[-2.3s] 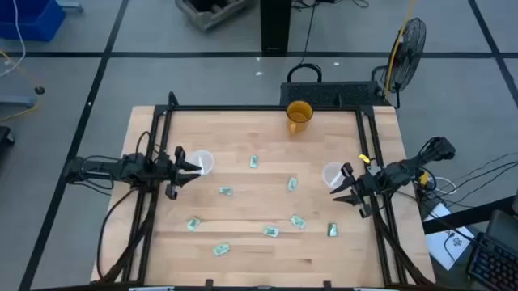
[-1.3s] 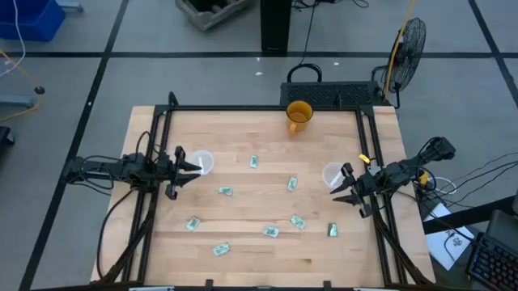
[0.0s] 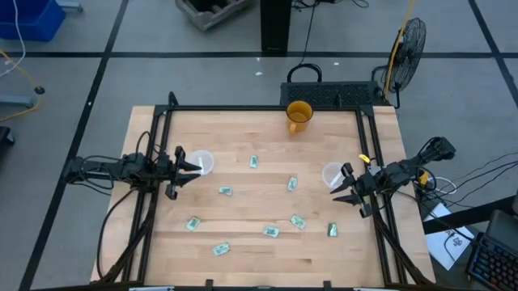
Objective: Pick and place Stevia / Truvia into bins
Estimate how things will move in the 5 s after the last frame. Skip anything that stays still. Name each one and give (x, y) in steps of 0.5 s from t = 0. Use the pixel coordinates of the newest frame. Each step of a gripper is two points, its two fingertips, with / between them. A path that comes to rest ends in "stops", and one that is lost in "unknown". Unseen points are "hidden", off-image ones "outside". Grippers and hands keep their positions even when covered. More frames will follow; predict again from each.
robot's left gripper: (202, 169)/(201, 175) (202, 169)/(201, 175) (202, 162)/(202, 167) (195, 149)/(195, 154) (209, 137)/(211, 143) (227, 143)/(230, 149) (230, 145)/(233, 151) stops
robot's right gripper: (332, 200)/(330, 195) (336, 197)/(333, 192) (334, 193)/(332, 187) (332, 176)/(332, 170) (296, 175)/(296, 170) (291, 195)/(290, 186) (288, 190)/(288, 181) (288, 188)/(288, 182) (287, 187)/(288, 180) (296, 184)/(298, 175) (293, 185)/(295, 176)

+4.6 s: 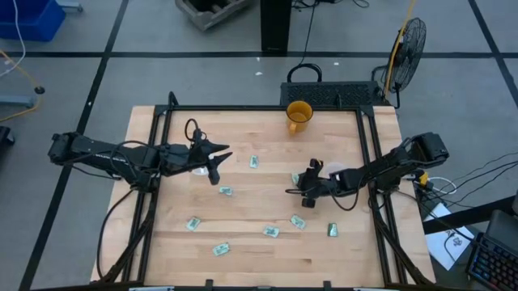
green sweetener packet: (296, 179) (295, 179) (293, 177) (300, 172) (304, 169) hidden hidden hidden hidden hidden hidden
robot's left gripper: (230, 146)/(232, 152) (230, 146)/(232, 152) (229, 146)/(232, 152) (229, 146)/(232, 152) (229, 147)/(232, 153) (229, 147)/(232, 153) (229, 147)/(232, 153) (235, 159)/(236, 165) (255, 162)/(257, 168) (253, 163)/(255, 168) (253, 164)/(253, 165)
robot's right gripper: (295, 185)/(297, 177) (293, 185)/(295, 176) (294, 183)/(295, 178) (295, 179)/(295, 178) (323, 169)/(323, 169) (337, 182)/(338, 181) (334, 179)/(337, 174) (319, 181)/(320, 175) (299, 179)/(300, 173) stops

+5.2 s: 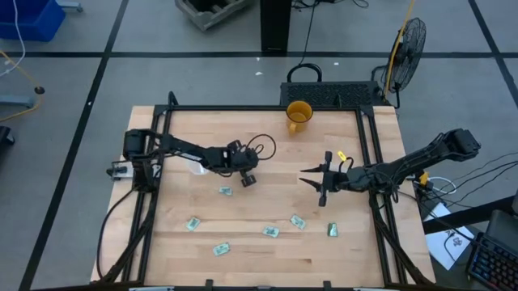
robot's left gripper: (250, 162)/(251, 163) (211, 149)/(211, 149) (197, 167)/(198, 168) (202, 166)/(204, 169) (225, 174)/(226, 178) (231, 197)/(231, 201) (231, 192)/(232, 199) (229, 188)/(232, 195) (230, 192)/(230, 193) (220, 168)/(220, 168) (206, 159)/(207, 159)

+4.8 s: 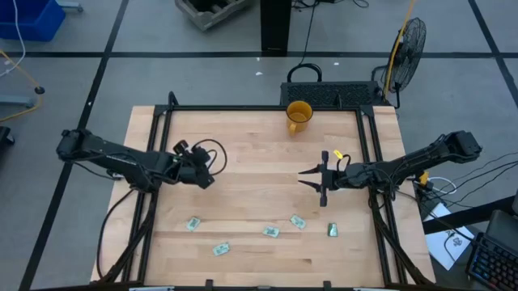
green sweetener packet: (193, 223) (193, 223) (193, 223) (193, 223) (193, 223) (193, 223) (196, 218) (202, 206) (208, 194) (211, 169) (208, 166)
robot's left gripper: (207, 158)/(207, 158) (206, 161)/(206, 161) (209, 163)/(209, 163) (210, 162)/(213, 165) (223, 165)/(225, 169) (203, 208)/(203, 213) (196, 217)/(195, 222) (196, 215)/(195, 217) (209, 199)/(209, 199) (207, 164)/(207, 165) (202, 161)/(202, 161)

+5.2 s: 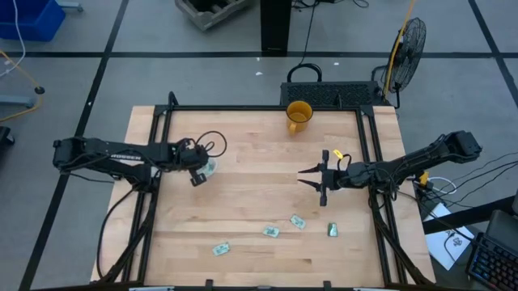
green sweetener packet: (298, 221) (298, 221) (298, 221) (298, 221) (298, 221) (298, 221) (298, 221) (298, 221) (298, 221) (297, 216) (301, 196)
robot's left gripper: (201, 162)/(201, 162) (200, 164)/(200, 164) (200, 162)/(202, 165) (210, 160)/(211, 162) (230, 153)/(231, 155) (233, 161)/(234, 163) stops
robot's right gripper: (298, 178)/(298, 172) (298, 178)/(298, 172) (298, 179)/(298, 172) (298, 181)/(298, 175) (291, 197)/(290, 187) (295, 219)/(292, 209) (304, 229)/(301, 220) (303, 229)/(300, 221) (301, 229)/(298, 223) (298, 222)/(298, 222) (301, 196)/(301, 196)

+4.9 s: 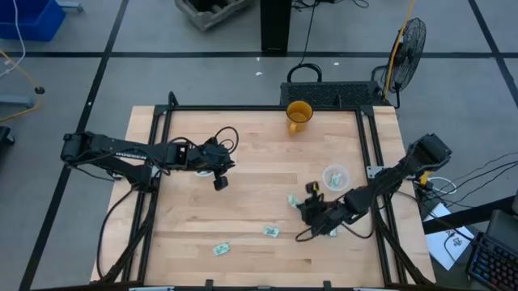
green sweetener packet: (295, 202) (325, 173) hidden hidden hidden hidden hidden hidden hidden (332, 179) (332, 179)
robot's right gripper: (297, 206)/(297, 206) (325, 174)/(325, 174) (337, 174)/(337, 174) (332, 178)/(332, 178) (329, 177)/(331, 175) (327, 179)/(329, 174) (326, 179)/(328, 174) (320, 190)/(320, 185) (319, 199)/(319, 192) (333, 233)/(333, 227) (331, 229)/(332, 222)

